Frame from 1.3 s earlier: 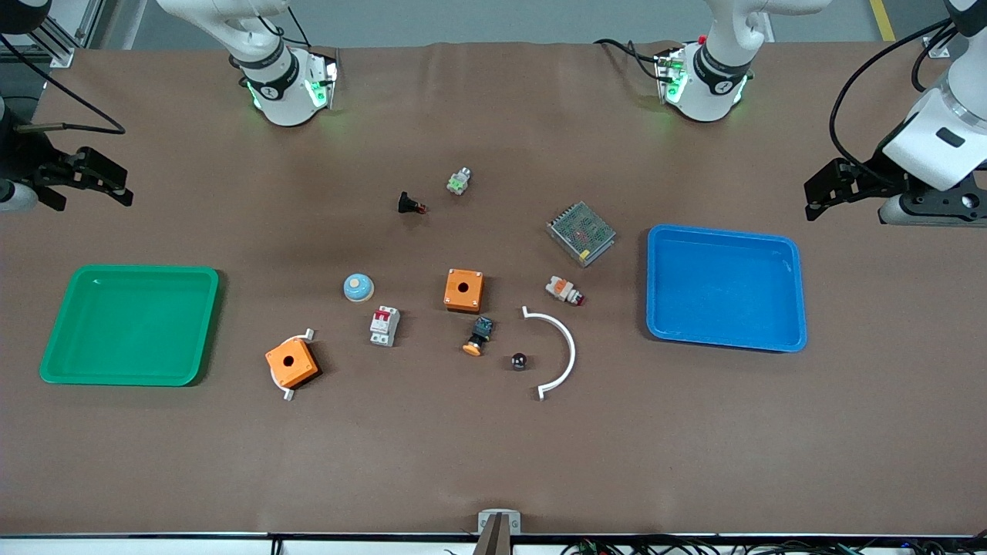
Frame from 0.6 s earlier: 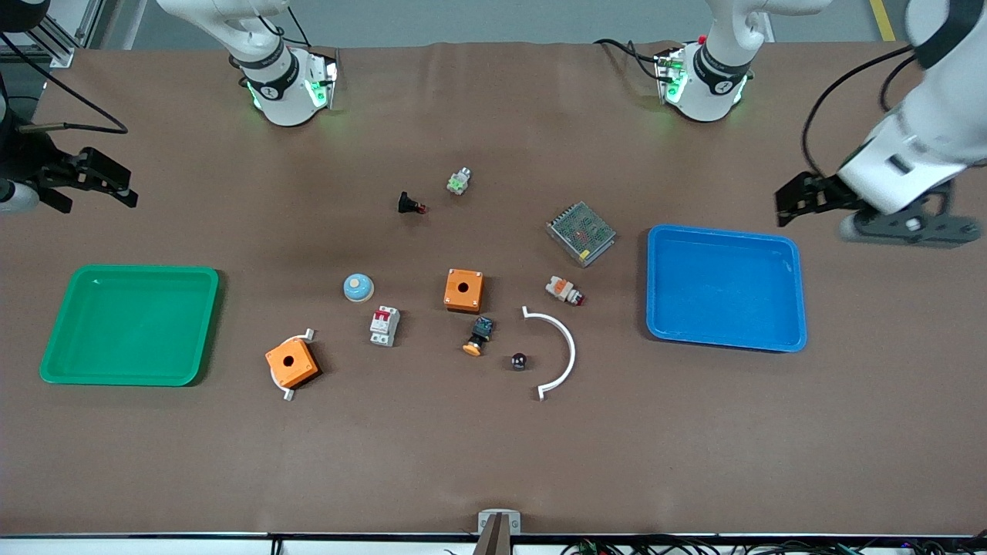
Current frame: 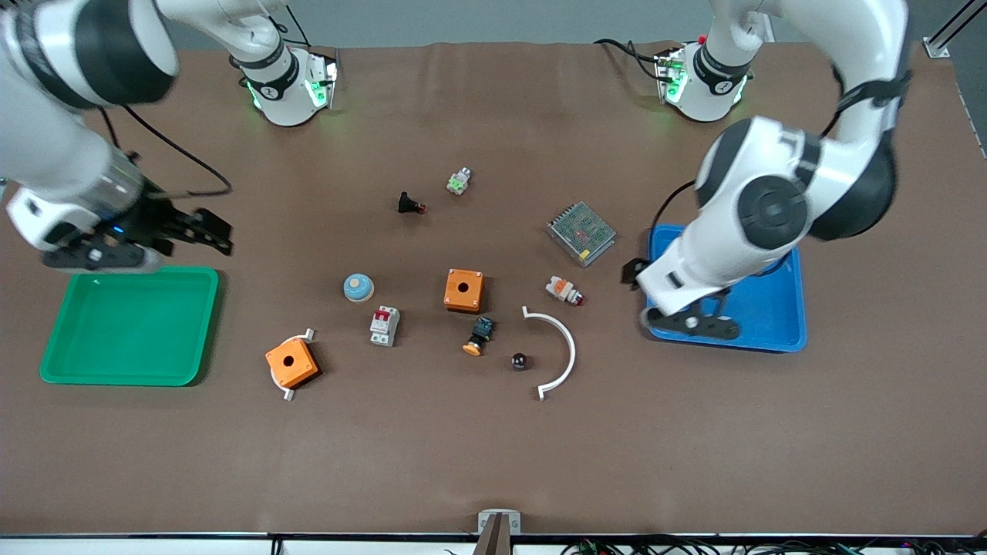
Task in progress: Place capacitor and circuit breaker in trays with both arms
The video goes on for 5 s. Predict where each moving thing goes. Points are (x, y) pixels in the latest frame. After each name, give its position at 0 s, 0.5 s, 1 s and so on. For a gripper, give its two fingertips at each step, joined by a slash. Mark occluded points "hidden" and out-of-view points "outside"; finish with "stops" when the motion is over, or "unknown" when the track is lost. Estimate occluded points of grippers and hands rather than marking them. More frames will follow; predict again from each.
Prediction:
white and red circuit breaker: (384, 325) (384, 325) (384, 325) (384, 325) (386, 326) (324, 319) (232, 308) (157, 302) (146, 307) (161, 313) (162, 315)
small black capacitor: (520, 362) (520, 362) hidden hidden hidden hidden hidden (685, 320) (690, 309) stops
robot's left gripper: (633, 286)/(686, 295) (537, 328)/(583, 336) (501, 355)/(543, 361) (498, 362)/(535, 367) (507, 365)/(522, 367) (532, 367)/(548, 367) (630, 354)/(647, 351) (691, 325)/(707, 323) (691, 315)/(706, 313) (686, 318)/(716, 315) (702, 334)/(748, 329)
robot's right gripper: (175, 251)/(229, 250) (277, 289)/(324, 293) (343, 306)/(382, 312) (362, 319)/(397, 325) (375, 324)/(395, 327) (368, 321)/(386, 324) (251, 298)/(272, 298) (126, 306)/(147, 301) (132, 308)/(150, 303) (146, 316)/(163, 311) (134, 322)/(168, 312)

